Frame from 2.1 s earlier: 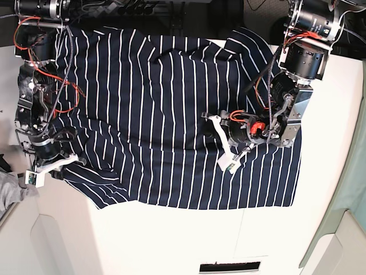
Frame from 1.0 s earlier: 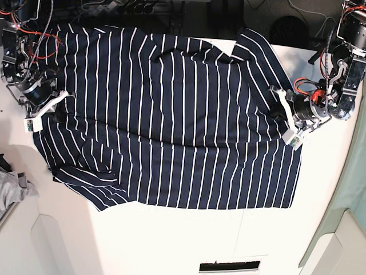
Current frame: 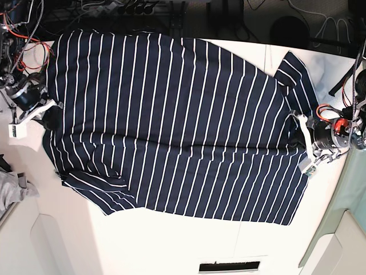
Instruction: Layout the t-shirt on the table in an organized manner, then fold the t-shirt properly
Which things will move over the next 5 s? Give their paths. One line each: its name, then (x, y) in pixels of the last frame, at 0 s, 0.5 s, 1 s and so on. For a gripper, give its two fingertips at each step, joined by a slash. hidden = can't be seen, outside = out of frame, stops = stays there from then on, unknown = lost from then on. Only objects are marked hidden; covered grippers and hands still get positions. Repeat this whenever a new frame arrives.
navy striped t-shirt: (172, 128) (174, 127) (174, 127) (173, 127) (175, 126) (175, 127) (175, 129) (174, 130) (171, 132) (168, 134) (166, 135)
robot's left gripper: (283, 142)/(283, 142) (287, 96)/(287, 96) (292, 74)/(291, 73) (303, 78)/(302, 78) (310, 80)/(309, 79) (315, 87)/(315, 87) (307, 95)/(307, 95) (300, 133)/(300, 133) (290, 121)/(289, 121) (265, 135)/(264, 135) (263, 149)/(263, 149)
robot's right gripper: (56, 135)/(56, 135) (59, 102)/(59, 102) (50, 125)/(50, 125) (40, 140)/(40, 140) (46, 100)/(46, 100) (40, 109)/(40, 109) (41, 139)/(41, 139) (47, 145)/(47, 145) (70, 124)/(70, 124) (63, 144)/(63, 144) (57, 163)/(57, 163)

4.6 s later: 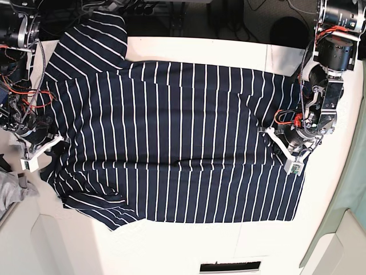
navy striped t-shirt: (167, 135) (166, 135) (165, 136) (165, 136) (165, 136) (165, 136) (165, 136) (165, 136) (164, 135) (161, 133) (162, 143)
robot's left gripper: (262, 141)/(261, 141) (265, 150)/(265, 150) (292, 138)/(288, 135) (307, 104)/(298, 99) (307, 108)/(296, 102) (324, 99)/(310, 94) (305, 92)/(291, 87) (297, 91)/(293, 90) (298, 99)/(297, 98) (312, 99)/(310, 98) (316, 106)/(315, 106)
robot's right gripper: (60, 149)/(60, 149) (55, 169)/(55, 169) (32, 144)/(32, 144) (25, 72)/(25, 72) (36, 64)/(28, 62) (45, 63)/(38, 61) (60, 60)/(52, 58) (72, 57)/(72, 57) (62, 66)/(62, 66) (41, 62)/(40, 62) (28, 106)/(28, 106)

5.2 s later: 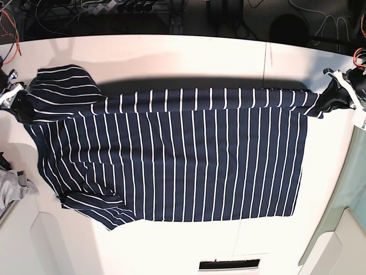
navy striped t-shirt: (164, 150) (171, 162) (171, 162) (171, 162) (171, 162) (171, 162) (171, 163) (171, 163) (170, 134) (169, 119) (169, 119)
robot's left gripper: (316, 114)/(315, 113) (312, 140)/(310, 140) (302, 143)/(301, 143) (301, 132)/(294, 131) (324, 127)/(312, 128) (304, 121)/(292, 124) (299, 122)/(296, 122) (301, 122)/(300, 122) (309, 98)/(307, 98) (314, 83)/(312, 83) (328, 104)/(318, 102)
robot's right gripper: (30, 126)/(30, 126) (51, 171)/(51, 171) (58, 166)/(52, 165) (42, 160)/(32, 157) (29, 132)/(15, 124) (46, 130)/(33, 119) (58, 146)/(46, 134) (53, 141)/(53, 141) (40, 109)/(39, 109) (40, 85)/(39, 85) (12, 101)/(5, 97)

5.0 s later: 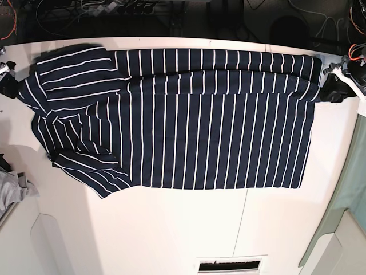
navy striped t-shirt: (169, 119) (169, 119) (169, 119) (169, 119) (169, 119) (169, 119) (169, 119) (168, 118) (167, 107) (165, 98) (164, 91)
robot's left gripper: (328, 104)/(318, 102) (328, 129)/(317, 126) (309, 153)/(298, 150) (322, 169)/(310, 169) (298, 169)/(286, 171) (294, 172)/(282, 173) (286, 172)/(285, 172) (279, 178)/(278, 178) (291, 156)/(290, 156) (297, 144)/(296, 144) (300, 122)/(299, 122)
robot's right gripper: (12, 101)/(5, 97) (10, 159)/(1, 155) (69, 166)/(54, 164) (77, 161)/(61, 158) (77, 161)/(62, 158) (78, 163)/(63, 160) (76, 166)/(76, 165) (61, 182)/(60, 182) (45, 168)/(45, 168) (38, 153)/(38, 153) (33, 123)/(32, 123)

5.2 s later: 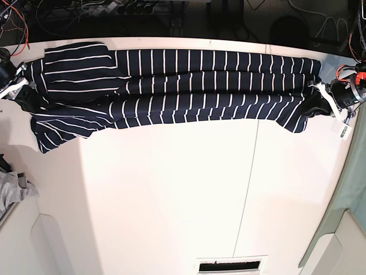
navy striped t-shirt: (164, 89) (163, 88) (163, 88) (163, 87) (163, 87) (163, 87) (162, 87) (164, 89) (156, 92) (137, 92) (129, 92)
robot's left gripper: (299, 116)/(298, 115) (301, 106)/(296, 103) (317, 117)/(309, 113) (327, 126)/(315, 122) (326, 108)/(313, 106) (322, 92)/(309, 92) (304, 88)/(292, 88) (297, 94)/(295, 94) (293, 120)/(291, 119) (212, 120)/(210, 118) (185, 124)/(182, 122)
robot's right gripper: (34, 115)/(34, 115) (37, 99)/(36, 99) (19, 101)/(11, 98) (26, 115)/(26, 114) (67, 100)/(67, 100) stops

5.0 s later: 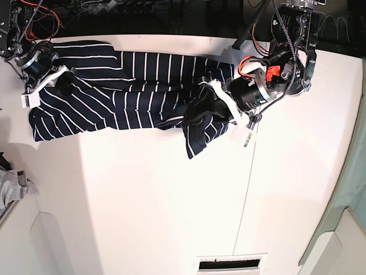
navy striped t-shirt: (129, 92) (124, 90) (124, 89) (124, 89) (124, 89) (124, 89) (125, 89) (125, 89) (114, 93) (107, 109) (132, 101)
robot's left gripper: (185, 124)/(182, 122) (154, 104)/(142, 92) (143, 108)/(126, 92) (202, 123)/(184, 111) (211, 123)/(193, 111) (211, 123)/(193, 111) (240, 130)/(222, 121) (256, 116)/(238, 108) (234, 91)/(217, 87) (186, 74)/(170, 65) (186, 74)/(170, 64)
robot's right gripper: (69, 99)/(69, 99) (69, 99)/(69, 99) (69, 100)/(69, 100) (27, 125)/(24, 125) (32, 113)/(17, 108) (43, 103)/(29, 97) (66, 107)/(51, 102) (58, 101)/(56, 101) (36, 115)/(34, 114) (43, 154)/(41, 154) (142, 119)/(133, 125)

